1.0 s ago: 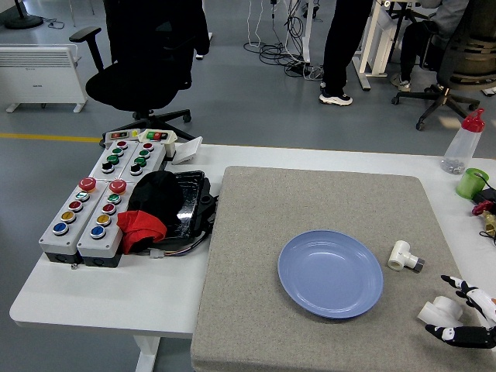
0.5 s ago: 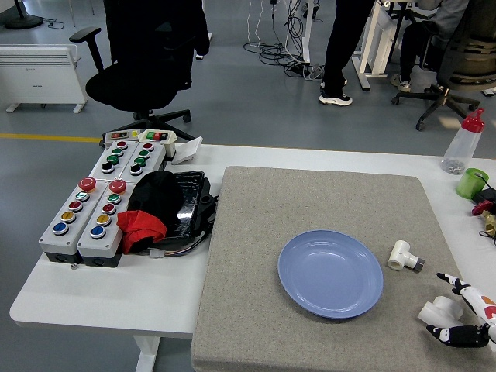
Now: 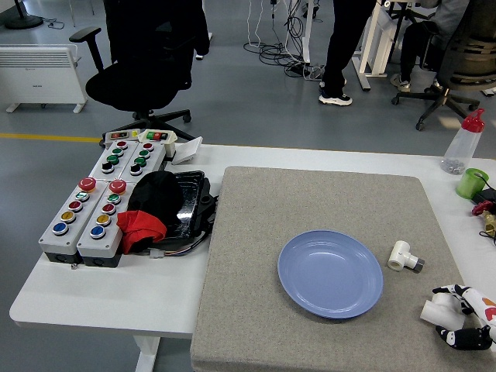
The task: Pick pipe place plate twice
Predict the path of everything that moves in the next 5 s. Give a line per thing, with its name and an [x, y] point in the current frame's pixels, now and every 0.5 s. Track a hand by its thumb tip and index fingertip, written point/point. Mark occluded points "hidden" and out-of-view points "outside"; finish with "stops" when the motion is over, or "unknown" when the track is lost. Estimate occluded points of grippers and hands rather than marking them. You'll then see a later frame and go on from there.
white plastic tee pipe fitting: [443, 312] [425, 268] [344, 255] [312, 265] [305, 268] stops
white pipe fitting with metal nut: [405, 257] [405, 257] [405, 257] [405, 257] [405, 257] [405, 257] [405, 257] [405, 257] [404, 257] [391, 254] [359, 253]
black and white robot hand: [436, 328]/[433, 291] [418, 284]/[416, 246] [339, 271]/[334, 234] [311, 284]/[299, 247] [292, 282]/[293, 229] [339, 258]/[348, 204] [378, 255]/[390, 206] [384, 264]/[394, 222] [383, 263]/[387, 234] [371, 259]/[372, 234] [339, 259]/[336, 232]
human hand on the left: outside outside outside [316, 5]/[312, 7] [312, 16]/[308, 19] [333, 23]/[329, 25] outside [350, 18]/[348, 21] [348, 18]/[346, 21] outside [313, 36]/[308, 40]
human hand on the right: outside outside outside outside [371, 5]/[376, 4] [386, 17]/[390, 17] [401, 29]/[405, 32] [415, 50]/[419, 54] [426, 50]/[431, 52] [418, 37]/[423, 39] [423, 33]/[427, 37]

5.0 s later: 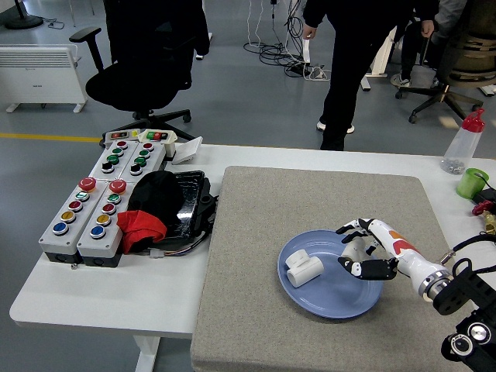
white pipe fitting with metal nut: [359, 253] [351, 282] [345, 277] stops
clear squeeze bottle with red cap: [463, 143] [463, 143] [463, 143] [463, 143] [463, 143] [472, 145] [477, 146] stops
black and white robot hand: [339, 259]/[336, 232] [332, 290]/[329, 248] [325, 269]/[336, 213] [446, 189]/[466, 176] outside outside outside outside outside outside outside
human hand on the left: [313, 36]/[308, 40] [342, 64]/[336, 65] [367, 70]/[363, 72] [378, 87]/[371, 93] [419, 84]/[415, 90] outside outside [430, 112]/[424, 114] [437, 113]/[429, 113] [462, 117]/[455, 118] [470, 114]/[461, 115]
human hand on the right: [423, 33]/[427, 37] [432, 48]/[436, 53] [491, 96]/[494, 99] [482, 108]/[478, 114] [464, 159]/[474, 164] [472, 171]/[482, 177] outside outside outside outside outside

